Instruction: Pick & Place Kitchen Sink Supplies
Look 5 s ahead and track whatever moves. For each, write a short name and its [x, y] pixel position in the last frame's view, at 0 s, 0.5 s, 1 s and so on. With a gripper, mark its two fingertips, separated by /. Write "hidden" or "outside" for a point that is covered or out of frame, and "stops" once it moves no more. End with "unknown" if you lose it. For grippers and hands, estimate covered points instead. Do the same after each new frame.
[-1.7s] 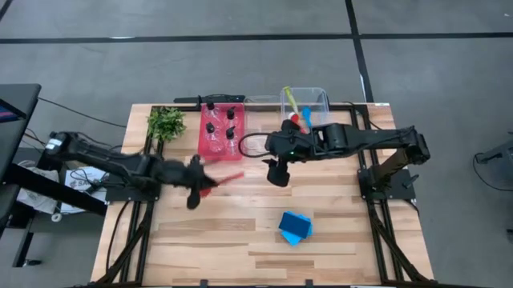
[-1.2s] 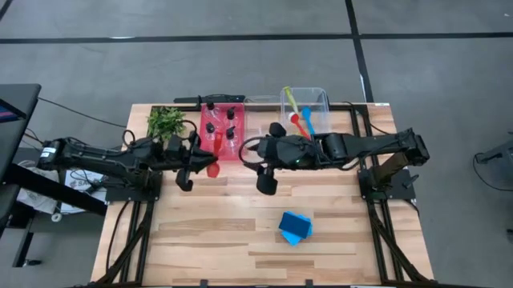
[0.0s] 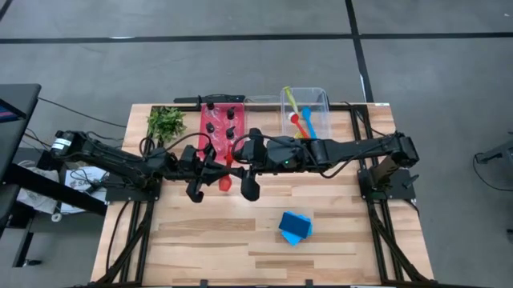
red dish brush: [228, 170] [230, 170] [232, 170] [233, 170] hidden hidden [306, 125] [307, 126] hidden [307, 126] [307, 126]
robot's left gripper: [231, 170]/[230, 172] [231, 171]/[231, 172] [232, 164]/[230, 172] [231, 152]/[230, 166] [228, 148]/[228, 160] [229, 151]/[229, 162] [229, 153]/[229, 165] [229, 154]/[229, 165] [230, 155]/[230, 166] [234, 162]/[235, 172] [236, 159]/[237, 171]
robot's right gripper: [234, 158]/[235, 148] [235, 154]/[235, 153] [236, 155]/[236, 154] [251, 145]/[251, 144] [308, 102]/[308, 102] [306, 97]/[307, 96] [302, 106]/[304, 104] [308, 99]/[315, 95] [292, 127]/[295, 119] [301, 173]/[300, 164] [318, 191]/[317, 184]

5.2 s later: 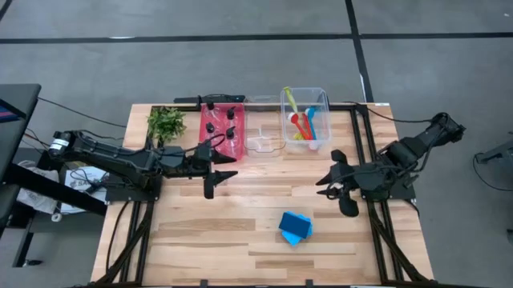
robot's left gripper: [237, 161]/[238, 172] [266, 167]/[265, 179] [277, 198]/[273, 210] [284, 213]/[282, 225] [289, 214]/[288, 226] [291, 206]/[290, 216] [292, 210]/[291, 218] [290, 213]/[289, 221] [289, 214]/[289, 220] [290, 213]/[290, 220] [282, 210]/[283, 220]
robot's right gripper: [324, 191]/[323, 184] [340, 180]/[340, 174] [344, 187]/[344, 180] [343, 199]/[343, 193] [339, 202]/[338, 195] [343, 208]/[342, 200] [343, 208]/[342, 200] [343, 208]/[342, 200] [343, 208]/[342, 201] [343, 209]/[342, 201] [344, 212]/[343, 205]

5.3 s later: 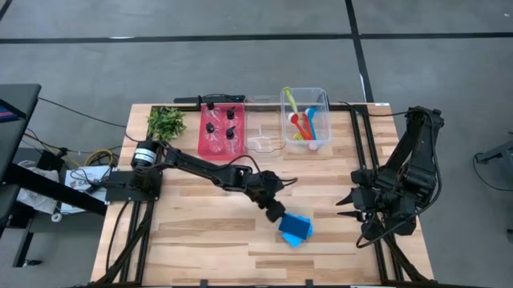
robot's left gripper: [281, 211]/[285, 217] [280, 212]/[285, 216] [280, 212]/[285, 215] [281, 217]/[286, 220] [283, 218]/[287, 221] [284, 216]/[288, 220] [283, 217]/[288, 220] [286, 217]/[289, 219] [287, 217]/[288, 218] [289, 218]/[289, 218] [292, 217]/[292, 217]

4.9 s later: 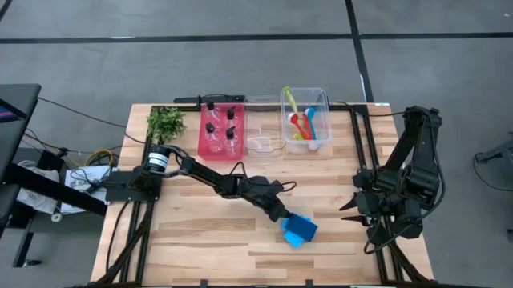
dark blue scrub sponge: [301, 228] [303, 227] [305, 225] [298, 174] [279, 151] [263, 134] [253, 124] [256, 123] [257, 128] [259, 132] [258, 137]
robot's left gripper: [291, 217]/[292, 217] [293, 217]/[293, 217] [295, 215]/[295, 215] [285, 172]/[285, 173] [252, 143]/[252, 143] [256, 135]/[257, 135] [248, 121]/[249, 121] [251, 116]/[251, 116] [254, 115]/[255, 116] [259, 126]/[259, 126] [251, 136]/[251, 136]
robot's right gripper: [349, 218]/[346, 210] [349, 218]/[346, 210] [349, 218]/[346, 210] [348, 217]/[346, 209] [348, 217]/[346, 209] [348, 216]/[346, 209] [348, 212]/[346, 204] [346, 204]/[344, 196] [345, 200]/[344, 192] [340, 193]/[340, 186] [335, 186]/[336, 179]

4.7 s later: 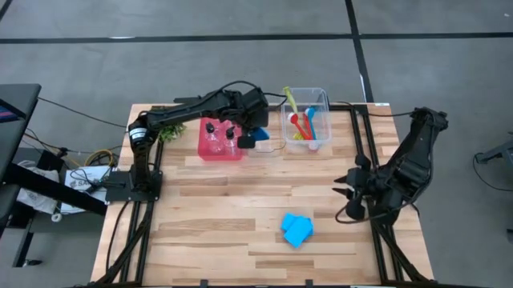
robot's left gripper: [257, 127]/[257, 128] [251, 139]/[251, 140] [254, 136]/[254, 140] [252, 123]/[252, 130] [260, 122]/[261, 130] [267, 138]/[266, 147] [258, 163]/[259, 171] [250, 199]/[251, 207] [244, 213]/[245, 220] stops
robot's right gripper: [337, 189]/[338, 183] [334, 184]/[336, 178] [334, 184]/[336, 178] [334, 184]/[336, 178] [333, 186]/[334, 180] [332, 187]/[334, 180] [329, 192]/[329, 184] [322, 215]/[321, 207] [315, 233]/[315, 226] [308, 246]/[307, 239] [304, 242]/[303, 236]

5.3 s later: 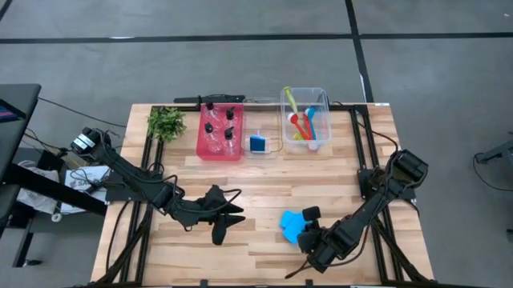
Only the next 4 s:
light blue sponge: [296, 229] [295, 227] [293, 223] [289, 218] [276, 220] [270, 220] [264, 216] [259, 213] [256, 213]
robot's left gripper: [244, 211]/[245, 218] [244, 211]/[245, 218] [244, 211]/[245, 218] [244, 211]/[245, 218] [244, 210]/[245, 219] [244, 211]/[244, 221] [247, 206]/[245, 220] [251, 210]/[248, 224] [256, 211]/[254, 224]
robot's right gripper: [303, 239]/[303, 237] [302, 241]/[302, 241] [303, 231]/[303, 231] [300, 221]/[300, 221] [287, 224]/[287, 224] [283, 225]/[283, 225] [277, 220]/[277, 220] [271, 213]/[271, 213] [270, 213]/[270, 213]

